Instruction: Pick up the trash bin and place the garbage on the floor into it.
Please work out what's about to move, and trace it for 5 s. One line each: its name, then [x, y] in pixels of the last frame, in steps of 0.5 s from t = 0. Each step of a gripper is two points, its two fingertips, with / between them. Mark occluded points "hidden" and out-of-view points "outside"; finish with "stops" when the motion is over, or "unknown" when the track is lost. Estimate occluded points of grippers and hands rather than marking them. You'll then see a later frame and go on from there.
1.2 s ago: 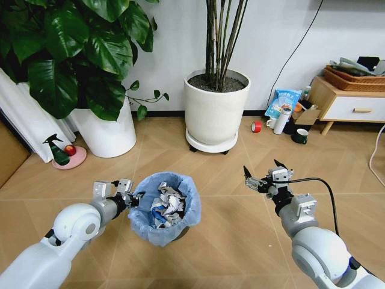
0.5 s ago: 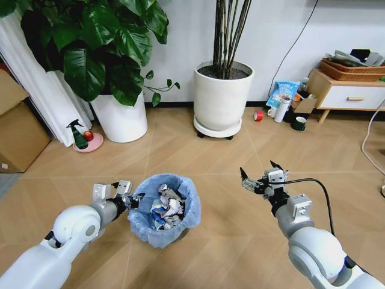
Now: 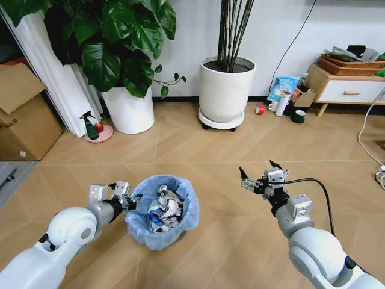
trash bin with blue liner: [162, 211] [161, 211] [160, 211] [160, 211] [161, 213] [159, 215] [158, 217] [158, 219] [159, 220] stops
robot's left gripper: [141, 195]/[141, 195] [141, 197]/[141, 197] [139, 196]/[139, 196] [139, 196]/[139, 196] [139, 198]/[139, 198] [138, 200]/[138, 200] [137, 202]/[137, 202] [133, 203]/[134, 203] [136, 204]/[136, 204] stops
robot's right gripper: [268, 162]/[242, 168] [264, 163]/[239, 170] [260, 163]/[236, 170] [261, 164]/[236, 171] [261, 165]/[236, 172] [261, 166]/[236, 173] [260, 167]/[235, 174] [260, 168]/[235, 175] [264, 166]/[239, 173] stops

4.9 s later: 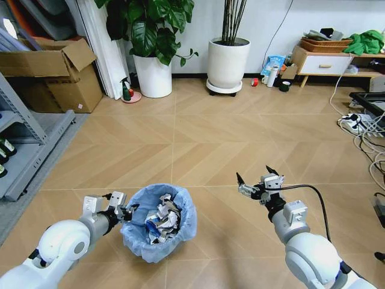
trash bin with blue liner: [159, 222] [160, 223] [160, 224] [153, 218] [139, 210] [134, 214] stops
robot's left gripper: [137, 205]/[137, 205] [138, 206]/[138, 206] [138, 206]/[138, 206] [131, 207]/[131, 207] [111, 211]/[111, 211] [108, 213]/[108, 213] [110, 214]/[110, 214] [104, 202]/[117, 197] [80, 187]/[105, 181] [80, 183]/[109, 181] [83, 176]/[112, 176]
robot's right gripper: [264, 167]/[239, 174] [264, 167]/[238, 174] [263, 168]/[238, 175] [264, 167]/[239, 174] [265, 166]/[240, 173] [265, 167]/[240, 173] [266, 168]/[241, 174] [265, 169]/[240, 175] [278, 163]/[252, 168] [314, 174]/[283, 175] [332, 176]/[299, 177]

